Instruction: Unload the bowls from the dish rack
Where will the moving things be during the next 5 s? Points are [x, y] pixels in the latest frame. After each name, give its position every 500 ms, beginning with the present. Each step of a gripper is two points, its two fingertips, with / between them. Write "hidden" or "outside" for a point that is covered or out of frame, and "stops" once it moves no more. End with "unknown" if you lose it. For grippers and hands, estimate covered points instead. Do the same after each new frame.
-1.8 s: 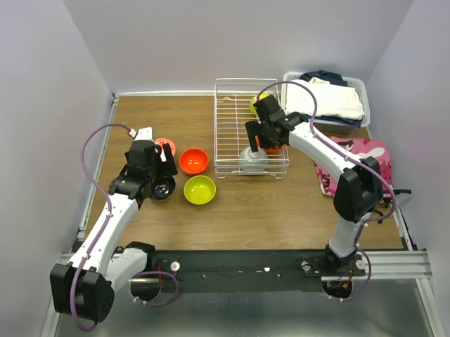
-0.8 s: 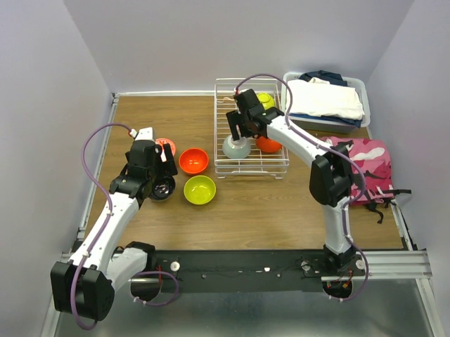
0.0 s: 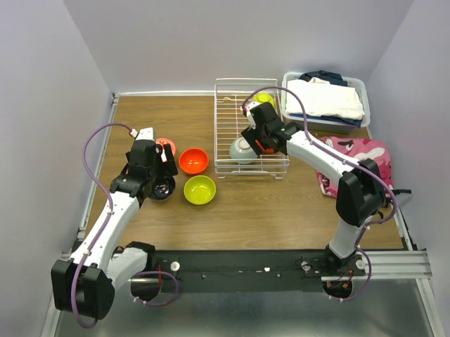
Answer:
pale blue-green ceramic bowl: [244, 150] [236, 145] [234, 141] stops
orange bowl: [269, 141] [269, 141] [270, 140] [271, 137] [271, 135] [270, 138] [265, 140] [266, 134] [267, 128] [258, 130] [252, 128]
robot's left gripper: [149, 169]/[173, 164] [149, 169]/[173, 164] [149, 169]/[173, 164] [149, 169]/[172, 164] [149, 169]/[173, 165] [149, 169]/[173, 165] [149, 169]/[173, 165] [150, 169]/[174, 165] [161, 163]/[184, 161] [192, 148]/[211, 147] [222, 139]/[236, 135]
robot's right gripper: [259, 146]/[277, 133] [244, 145]/[260, 131] [253, 141]/[270, 127] [257, 144]/[271, 129] [261, 145]/[272, 130] [258, 149]/[267, 135] [252, 148]/[263, 135] [252, 141]/[266, 130] [259, 125]/[277, 120] [251, 126]/[267, 124] [246, 122]/[261, 122]

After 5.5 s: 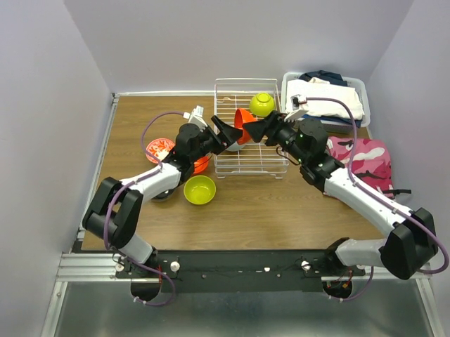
orange bowl: [245, 126] [242, 130] [234, 130] [210, 143] [195, 158] stops
robot's left gripper: [234, 139]/[244, 131] [241, 134]/[241, 133] [226, 133]/[226, 133] [188, 138]/[188, 138] [182, 161]/[182, 161] [169, 158]/[188, 154] [152, 152]/[176, 150] stops
robot's right gripper: [245, 123]/[258, 124] [247, 125]/[258, 127] [247, 126]/[262, 127] [253, 129]/[271, 128] [255, 129]/[273, 127] [251, 131]/[270, 130] [239, 128]/[257, 133] [238, 127]/[253, 135] [234, 134]/[248, 142] [231, 134]/[243, 142] [233, 134]/[243, 142]

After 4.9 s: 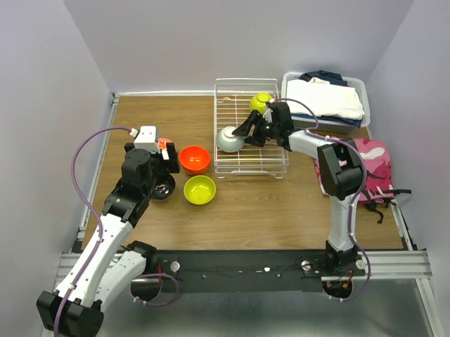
pale blue-green ceramic bowl: [231, 139] [235, 141] [248, 137] [249, 133] [243, 140] [237, 146] [227, 153] [223, 155] [222, 156] [217, 151] [199, 149]
robot's left gripper: [150, 152]/[176, 152] [150, 152]/[176, 153] [151, 153]/[176, 153] [153, 154]/[178, 154] [154, 156]/[179, 155] [157, 150]/[181, 145] [175, 148]/[197, 141] [192, 159]/[210, 149] [206, 164]/[217, 157] [209, 162]/[209, 162] [191, 144]/[191, 144]
robot's right gripper: [233, 134]/[243, 142] [237, 135]/[248, 140] [246, 133]/[260, 133] [244, 131]/[260, 121] [239, 147]/[250, 132] [229, 156]/[235, 145] [221, 165]/[219, 157] [218, 167]/[215, 159] [217, 167]/[214, 159] [216, 170]/[211, 162] [224, 169]/[224, 158]

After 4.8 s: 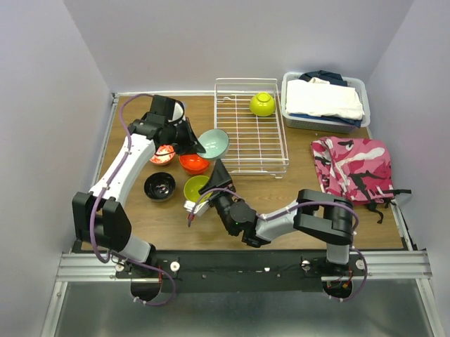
pale blue-green ceramic bowl: [212, 145] [179, 155] [166, 154] [165, 149] [162, 149] stops
lime green bowl: [262, 105] [262, 105] [262, 105] [262, 105] [262, 105] [262, 105] [262, 105] [262, 107] [263, 118] [264, 129] [266, 135]
white wire dish rack: [250, 129] [250, 129] [250, 129] [250, 129] [250, 129] [250, 129] [250, 129] [251, 132] [255, 147] [260, 161] [263, 168]
robot's left gripper: [203, 150]/[203, 150] [166, 160]/[166, 160] [154, 160]/[154, 160] [152, 150]/[152, 150] [148, 154]/[160, 146] [139, 147]/[158, 135] [145, 144]/[167, 137] stops
robot's right gripper: [219, 169]/[216, 160] [230, 163]/[245, 149] [232, 168]/[253, 153] [239, 165]/[263, 152] [243, 164]/[267, 151] [250, 134]/[276, 125] [242, 137]/[264, 128] [241, 152]/[261, 143] [258, 176]/[279, 166] [265, 194]/[286, 184] [254, 156]/[275, 144]

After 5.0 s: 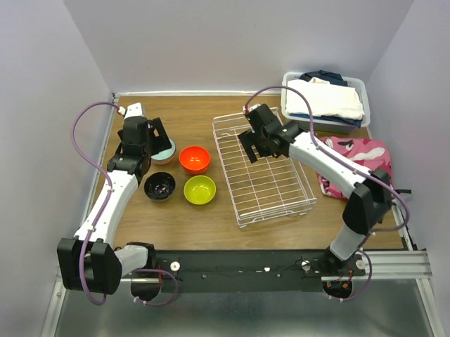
lime green bowl: [266, 135] [266, 135] [266, 135] [267, 136] [268, 136] [269, 137] [265, 131] [252, 129] [236, 143] [221, 147] [215, 152]
robot's left gripper: [143, 145]/[165, 138] [143, 145]/[165, 138] [143, 145]/[165, 138] [143, 145]/[165, 138] [143, 145]/[165, 138] [143, 145]/[165, 138] [146, 144]/[168, 138] [159, 140]/[180, 136] [190, 152]/[205, 148] [204, 149]/[215, 146] [211, 151]/[211, 151]
robot's right gripper: [254, 155]/[275, 144] [252, 141]/[270, 129] [252, 143]/[269, 130] [255, 143]/[269, 130] [255, 143]/[267, 130] [256, 144]/[265, 132] [252, 140]/[264, 129] [239, 130]/[258, 122] [229, 143]/[245, 140] [222, 146]/[233, 144] [222, 150]/[231, 148]

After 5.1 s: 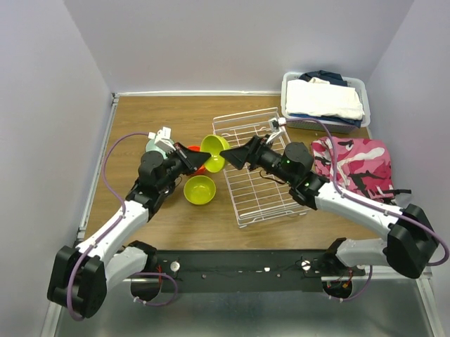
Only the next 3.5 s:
lime green bowl: [214, 154] [200, 166] [199, 186] [200, 190] stops
robot's left gripper: [208, 153]/[208, 153] [190, 169]/[190, 169] [187, 188]/[187, 188] [185, 189]/[194, 188] [169, 176]/[191, 173] [128, 170]/[154, 166] [95, 188]/[122, 181] [98, 188]/[124, 179]
robot's right gripper: [222, 151]/[233, 149] [241, 148]/[259, 146] [250, 151]/[270, 148] [251, 150]/[271, 148] [261, 145]/[285, 145] [310, 117]/[334, 127] [362, 133]/[387, 147] [365, 147]/[390, 161]

